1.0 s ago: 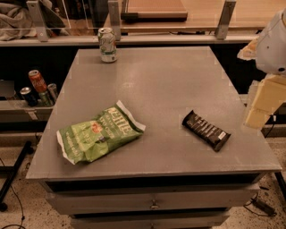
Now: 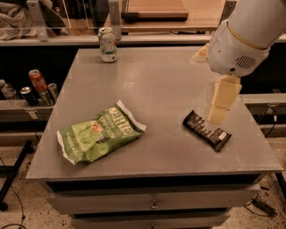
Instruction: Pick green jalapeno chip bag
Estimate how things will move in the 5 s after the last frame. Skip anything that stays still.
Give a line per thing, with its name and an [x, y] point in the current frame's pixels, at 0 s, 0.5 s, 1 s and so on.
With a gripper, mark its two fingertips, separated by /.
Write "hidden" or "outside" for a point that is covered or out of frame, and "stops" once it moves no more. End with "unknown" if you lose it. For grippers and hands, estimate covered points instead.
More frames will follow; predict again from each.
green jalapeno chip bag: [100, 134] [100, 134] [100, 134] [100, 134] [100, 134] [99, 133] [97, 131] [97, 131] [98, 130] [111, 113] [121, 96]
robot gripper with yellow fingers: [191, 61]/[212, 127] [156, 70]/[181, 133] [120, 80]/[150, 139] [96, 87]/[131, 145] [81, 94]/[119, 151] [82, 103]/[116, 152] [89, 116]/[111, 147] [91, 117]/[110, 144] [93, 117]/[109, 141] [105, 99]/[119, 122] [114, 83]/[127, 105]

